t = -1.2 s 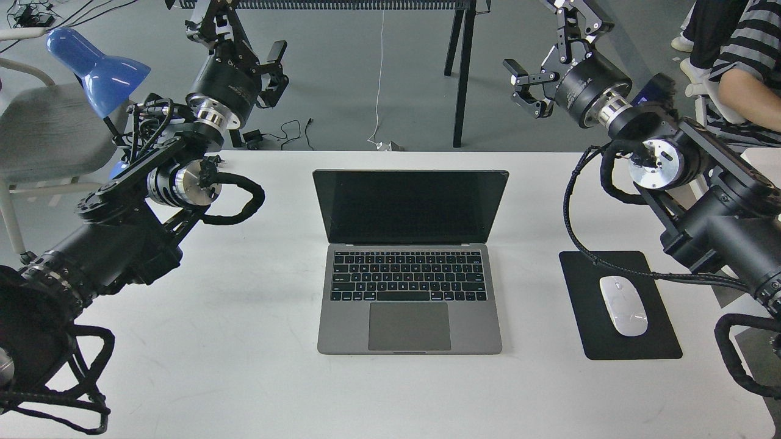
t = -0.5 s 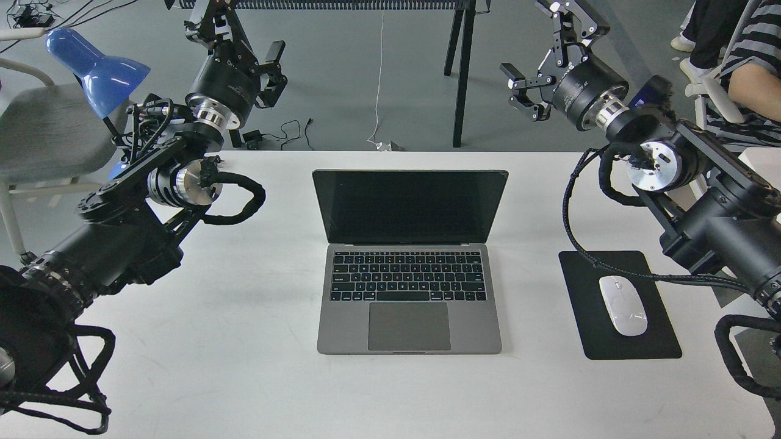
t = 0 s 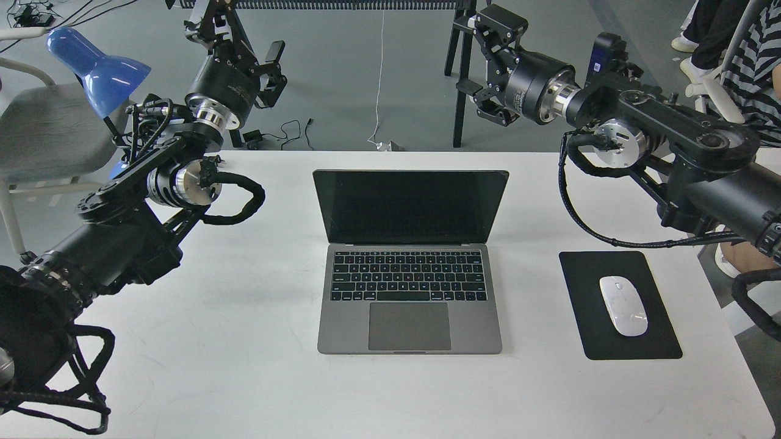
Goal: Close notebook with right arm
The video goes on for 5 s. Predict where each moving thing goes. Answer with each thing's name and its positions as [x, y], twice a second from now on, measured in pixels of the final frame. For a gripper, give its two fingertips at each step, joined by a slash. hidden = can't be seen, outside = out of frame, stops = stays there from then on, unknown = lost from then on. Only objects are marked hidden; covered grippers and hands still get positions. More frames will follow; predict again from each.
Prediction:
grey laptop: [410, 261] [410, 261] [410, 261] [410, 269] [410, 281] [410, 298] stops
robot's right gripper: [458, 23]/[459, 80] [430, 77]/[455, 117] [405, 99]/[432, 135] [398, 124]/[427, 159] [400, 150]/[429, 186] [407, 208]/[434, 244] [417, 265]/[445, 299] [426, 298]/[455, 330] [427, 301]/[455, 334] [411, 200]/[434, 237] outside/[486, 46]

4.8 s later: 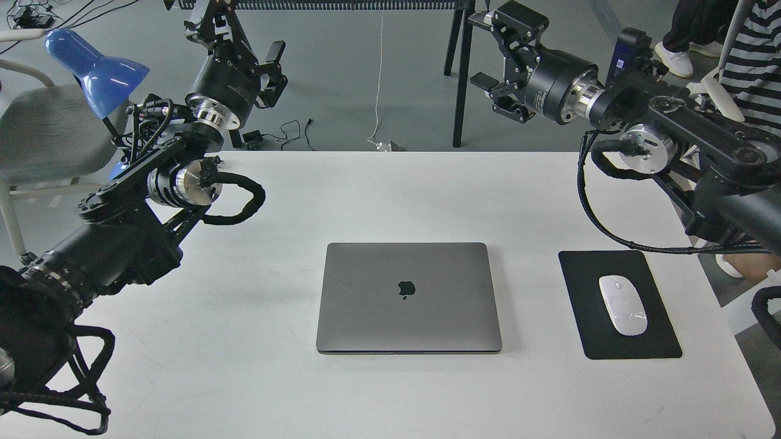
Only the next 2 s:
robot's right gripper: [468, 27]/[471, 83] outside/[489, 46] outside/[505, 42] outside/[492, 43] outside/[477, 41]

